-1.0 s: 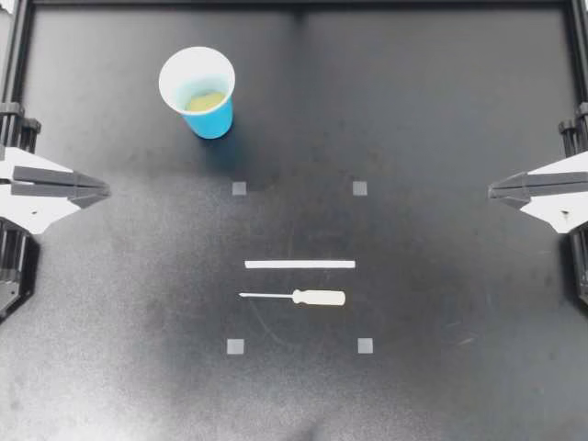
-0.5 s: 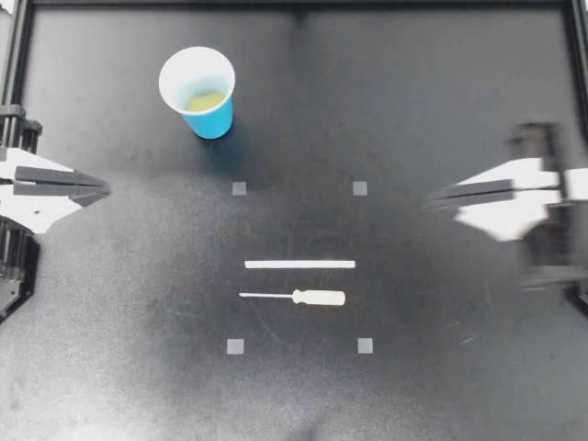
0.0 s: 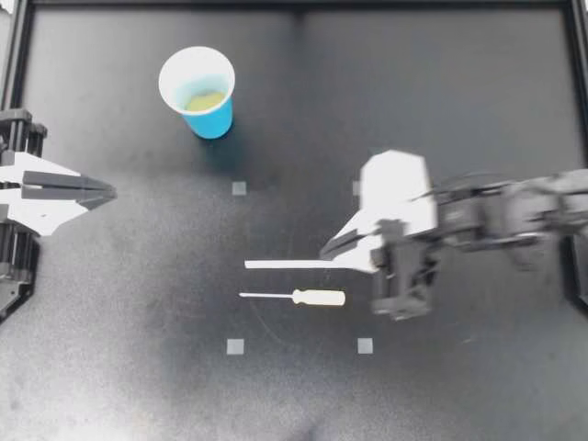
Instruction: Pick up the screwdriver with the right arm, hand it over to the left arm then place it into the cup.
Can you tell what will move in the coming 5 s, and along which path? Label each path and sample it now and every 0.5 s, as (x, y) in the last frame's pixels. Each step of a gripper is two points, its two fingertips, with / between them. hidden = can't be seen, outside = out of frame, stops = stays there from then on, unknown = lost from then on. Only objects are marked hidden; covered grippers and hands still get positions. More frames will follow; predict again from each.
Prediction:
yellow-handled screwdriver: (303, 297) (303, 297) (303, 297) (303, 297) (301, 297) (276, 280) (259, 238) (247, 223) (243, 221) (241, 221) (218, 175)
robot's left gripper: (102, 193)/(102, 199) (103, 195)/(103, 202) (103, 197)/(102, 203) (102, 196)/(101, 203) (108, 193)/(107, 207) (155, 175)/(152, 244) (211, 179)/(207, 247) (229, 188)/(224, 248) (225, 211)/(224, 216) (224, 212)/(224, 217) (200, 151)/(201, 155)
robot's right gripper: (330, 257)/(330, 250) (308, 308)/(311, 259) (302, 312)/(304, 271) (301, 316)/(302, 277) (302, 301)/(302, 294) (291, 288)/(291, 280) (267, 242)/(268, 234) (252, 228)/(253, 219) (252, 229)/(253, 220) (250, 248)/(255, 193) (291, 238)/(294, 174)

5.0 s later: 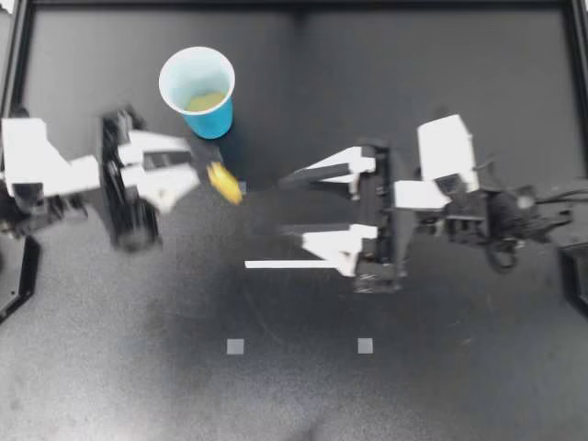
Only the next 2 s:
yellow-handled screwdriver: (218, 175) (182, 79) (190, 86) (199, 93) (204, 97)
robot's left gripper: (200, 151)/(201, 155) (166, 62)/(168, 66) (181, 45)/(186, 52) (173, 32)/(196, 61) (211, 115)/(219, 154)
robot's right gripper: (291, 238)/(294, 174) (308, 235)/(310, 170) (308, 235)/(311, 170) (308, 236)/(311, 171) (315, 233)/(317, 166)

